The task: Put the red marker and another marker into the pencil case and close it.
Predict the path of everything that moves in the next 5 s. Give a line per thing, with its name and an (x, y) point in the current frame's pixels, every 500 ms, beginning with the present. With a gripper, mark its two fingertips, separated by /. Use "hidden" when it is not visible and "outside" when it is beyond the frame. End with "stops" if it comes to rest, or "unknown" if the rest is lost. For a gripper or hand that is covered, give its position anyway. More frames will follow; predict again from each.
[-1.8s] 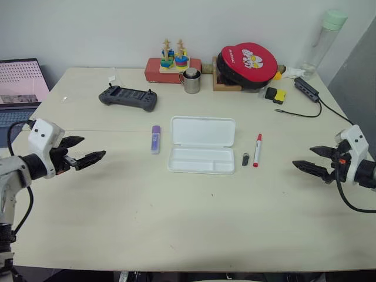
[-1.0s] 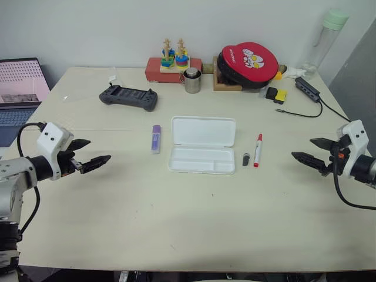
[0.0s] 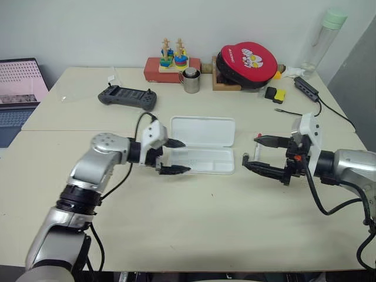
white plastic pencil case: (203, 145) (203, 145) (203, 145) (200, 146) (192, 163) (191, 166) (190, 168) stops
left gripper: (186, 145)/(191, 169) (192, 157)/(196, 177) (198, 167)/(200, 182) (199, 170)/(200, 173) (190, 189)/(192, 193) (188, 192)/(190, 197) (188, 192)/(188, 202) (211, 153)/(220, 173) (204, 140)/(215, 164) (200, 131)/(211, 155) (210, 123)/(221, 148)
right gripper: (254, 139)/(243, 164) (252, 141)/(240, 164) (251, 142)/(237, 165) (251, 145)/(237, 168) (253, 149)/(240, 173) (254, 151)/(240, 173) (255, 153)/(240, 173) (260, 149)/(243, 157) (270, 147)/(251, 148) (273, 150)/(253, 150) (267, 153)/(255, 153)

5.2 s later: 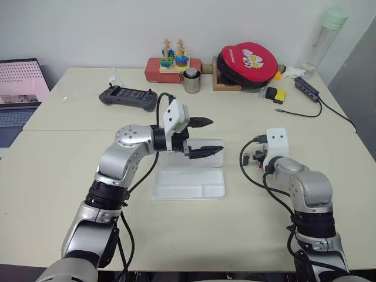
red and white marker: (261, 151) (264, 99) (210, 145) (195, 168) (194, 172) stops
purple highlighter: hidden hidden (156, 140) (156, 140) (156, 140) (155, 140) (154, 140) (154, 140) (152, 140) (149, 139) (149, 100)
left gripper: (213, 122)/(224, 147) (194, 115)/(207, 139) (163, 129)/(177, 152) (159, 128)/(175, 148) (145, 113)/(166, 125) (144, 120)/(164, 128) (142, 121)/(163, 127) (141, 127)/(163, 131) (147, 135)/(166, 138) (147, 135)/(156, 137) (147, 96)/(159, 101)
right gripper: (264, 154)/(258, 154) (270, 104)/(263, 107) (216, 144)/(214, 149) (198, 161)/(197, 171) (189, 152)/(188, 177) (189, 125)/(183, 152) (190, 109)/(180, 137) (190, 109)/(180, 137) (191, 109)/(180, 137) (191, 109)/(180, 137) (200, 100)/(190, 129)

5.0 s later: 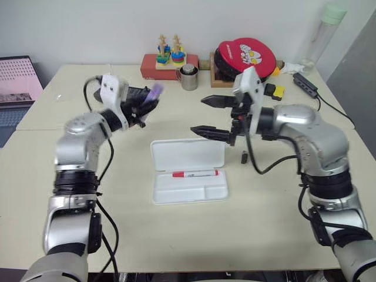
purple highlighter: (149, 100) (173, 175) (178, 186) (181, 191) stops
small black USB drive: (246, 159) (246, 159) (246, 159) hidden (246, 159) (246, 159) (247, 157) (249, 140) (226, 175) (221, 182) (218, 187)
left gripper: (147, 96)/(159, 101) (177, 169)/(180, 182) (184, 180)/(186, 193) (188, 183)/(189, 197) (197, 157)/(202, 181) (206, 133)/(214, 158) (209, 130)/(217, 157) (205, 136)/(211, 164) (196, 156)/(197, 186) (185, 153)/(190, 181) (171, 150)/(181, 174)
right gripper: (200, 100)/(190, 129) (225, 125)/(220, 154) (219, 151)/(217, 182) (216, 157)/(215, 188) (232, 147)/(222, 169) (250, 149)/(237, 159) (250, 156)/(244, 159) (252, 138)/(247, 142) (225, 173)/(223, 177) (221, 153)/(219, 158) (218, 125)/(215, 131)

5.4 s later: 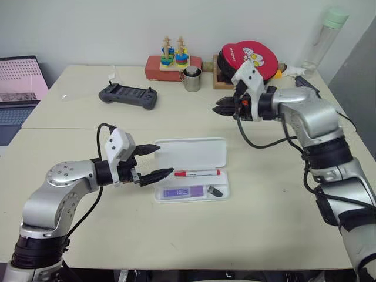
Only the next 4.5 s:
white plastic pencil case: (190, 170) (189, 171) (188, 171) (188, 171) (188, 171) (189, 173) (188, 179) (188, 185) (188, 188) (191, 188)
left gripper: (160, 147)/(174, 169) (155, 140)/(169, 162) (153, 135)/(166, 157) (152, 136)/(165, 158) (152, 143)/(163, 166) (153, 147)/(163, 170) (154, 148)/(164, 172) (154, 150)/(164, 173) (151, 145)/(161, 166) (139, 118)/(156, 130)
right gripper: (216, 102)/(212, 109) (212, 111)/(211, 114) (208, 115)/(207, 117) (210, 136)/(209, 139) (206, 147)/(205, 149) (206, 112)/(205, 114) (205, 142)/(204, 144) (203, 172)/(203, 174) (212, 167)/(209, 172) (237, 125)/(227, 136)

